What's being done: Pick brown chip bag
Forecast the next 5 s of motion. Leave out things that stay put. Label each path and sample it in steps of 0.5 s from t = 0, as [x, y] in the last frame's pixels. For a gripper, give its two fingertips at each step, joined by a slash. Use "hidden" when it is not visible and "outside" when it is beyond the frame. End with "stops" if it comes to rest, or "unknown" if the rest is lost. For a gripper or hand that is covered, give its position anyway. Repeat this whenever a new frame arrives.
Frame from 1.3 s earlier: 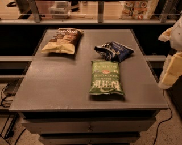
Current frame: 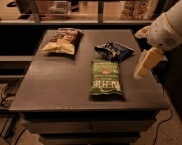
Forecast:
robot gripper: [137, 77]/[136, 35] [134, 77]/[135, 36] [124, 71]/[127, 32] [108, 62]/[113, 25] [94, 56]/[99, 21] [92, 56]/[98, 22] [86, 56]/[92, 26] [78, 55]/[85, 31] [72, 55]/[79, 33] [67, 55]/[75, 35] [63, 54]/[70, 38]

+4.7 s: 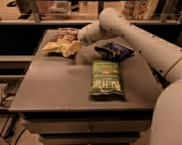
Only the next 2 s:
brown chip bag: [63, 41] [61, 40] [63, 38] [65, 34] [68, 31]
robot gripper: [65, 55]/[73, 35] [62, 53]/[68, 39] [63, 46]/[68, 36] [67, 37]/[71, 29] [71, 27]/[74, 23]

